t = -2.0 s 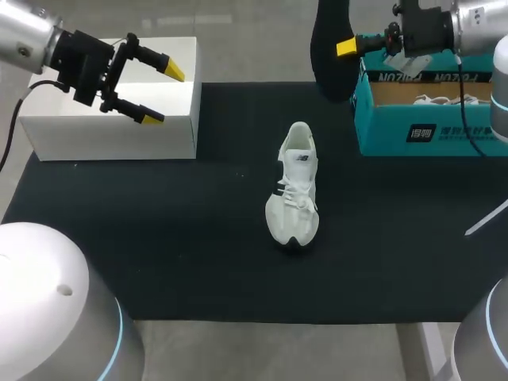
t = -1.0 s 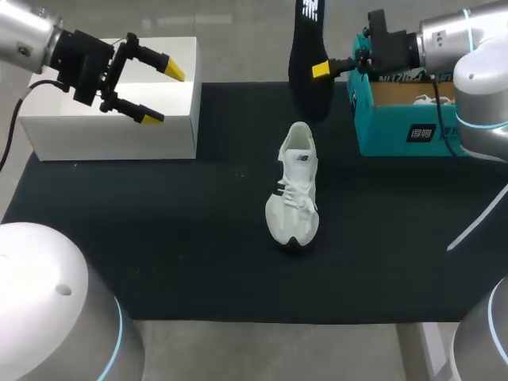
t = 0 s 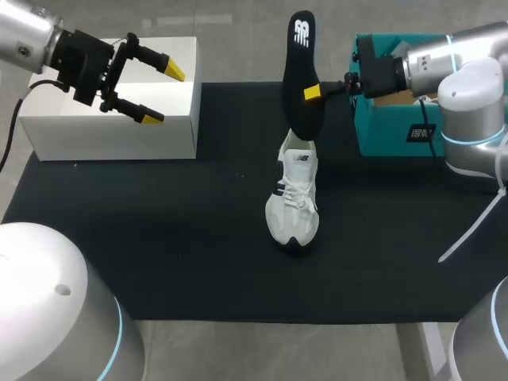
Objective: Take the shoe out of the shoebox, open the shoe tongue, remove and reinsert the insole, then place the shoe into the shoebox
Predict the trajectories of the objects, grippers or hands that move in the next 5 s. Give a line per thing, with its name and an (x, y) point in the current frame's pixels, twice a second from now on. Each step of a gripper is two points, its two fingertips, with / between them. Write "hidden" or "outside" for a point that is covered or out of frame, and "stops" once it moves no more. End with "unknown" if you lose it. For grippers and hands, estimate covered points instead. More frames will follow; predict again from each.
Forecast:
black insole: (302, 79) (297, 94) (298, 101) (298, 113) (298, 130) (298, 138) (298, 139) (298, 139) (297, 147) (296, 156) (297, 158)
robot's right gripper: (305, 96)/(306, 96) (298, 109)/(299, 109) (299, 117)/(299, 117) (299, 127)/(299, 127) (300, 144)/(301, 144) (300, 156)/(301, 157) (298, 150)/(303, 150) (304, 139)/(305, 139) (302, 152)/(302, 152) (300, 160)/(301, 160) (302, 141)/(306, 141)

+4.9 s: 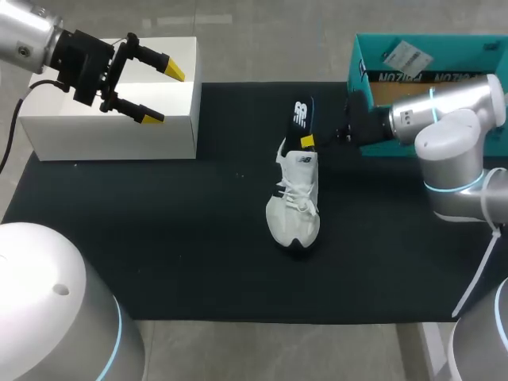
black insole: (297, 156) (296, 164) (294, 175) (294, 173) (294, 175) (294, 183) (294, 186) (295, 187) stops
robot's right gripper: (302, 146)/(305, 146) (301, 145)/(302, 145) (295, 162)/(296, 162) (298, 143)/(303, 143) (302, 142)/(302, 142) (298, 158)/(298, 158) (296, 162)/(297, 162) (295, 149)/(300, 150) (300, 143)/(300, 143) (297, 152)/(297, 152) (293, 141)/(302, 141)

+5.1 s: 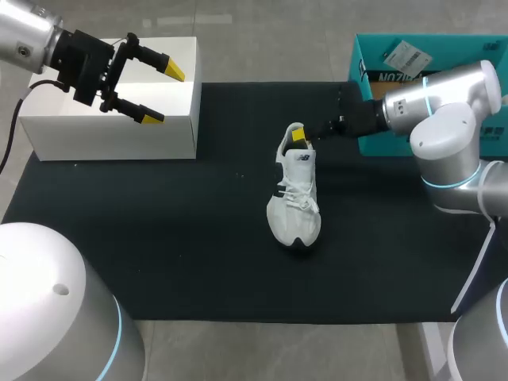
robot's right gripper: (293, 138)/(304, 138) (303, 134)/(306, 135) (304, 133)/(304, 133) (304, 130)/(304, 130) (297, 144)/(297, 144) (297, 152)/(297, 152) (294, 161)/(294, 161) (294, 155)/(294, 155) (294, 166)/(295, 166) (294, 165)/(294, 165) (298, 161)/(298, 161)

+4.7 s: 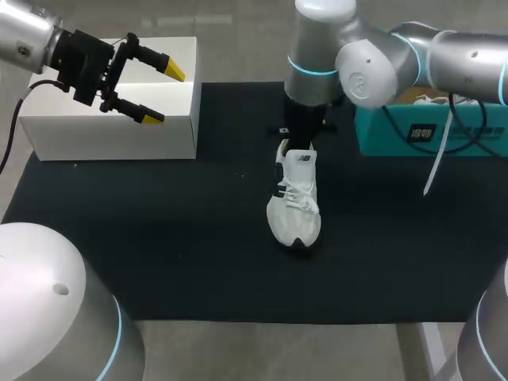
robot's right gripper: (295, 163)/(295, 163) (298, 161)/(298, 161) (301, 159)/(302, 159) (296, 165)/(296, 165) (287, 166)/(302, 166) (276, 167)/(313, 168) (277, 166)/(315, 166) (277, 168)/(315, 168) (277, 171)/(316, 171) (287, 167)/(305, 167) (299, 169)/(299, 169)

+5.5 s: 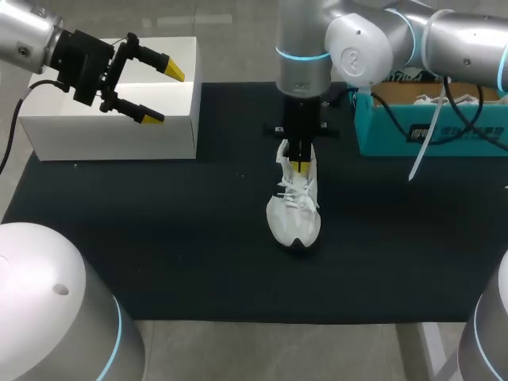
robot's right gripper: (298, 172)/(299, 172) (301, 169)/(301, 169) (295, 160)/(295, 160) (284, 150)/(284, 150) (283, 150)/(284, 150) (282, 137)/(282, 137) (284, 136)/(284, 136) (292, 128)/(292, 128) (304, 120)/(308, 107) (302, 125)/(305, 111) (301, 138)/(305, 118)

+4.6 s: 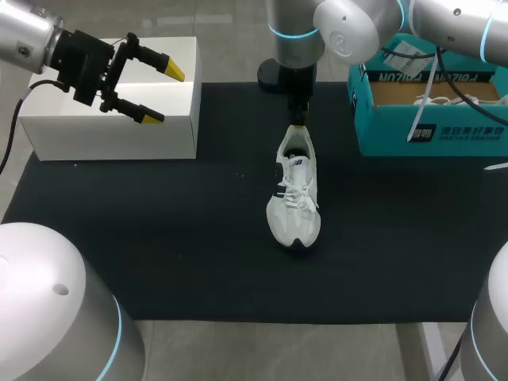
white sneaker: (295, 190) (295, 190) (295, 190) (295, 190) (297, 183) (300, 165) (300, 147) (301, 142) (301, 129) (301, 106) (302, 82)
black insole: (295, 193) (295, 193) (295, 193) (295, 193) (297, 187) (299, 168) (299, 150) (300, 145) (300, 133) (300, 109) (301, 86)
robot's right gripper: (301, 127)/(305, 112) (301, 140)/(306, 119) (300, 146)/(304, 125) (301, 150)/(305, 132) (303, 144)/(304, 140) (302, 119)/(303, 115) (293, 90)/(293, 85) (294, 84)/(295, 79) (298, 71)/(299, 66) (296, 19)/(297, 14) (299, 22)/(301, 17)

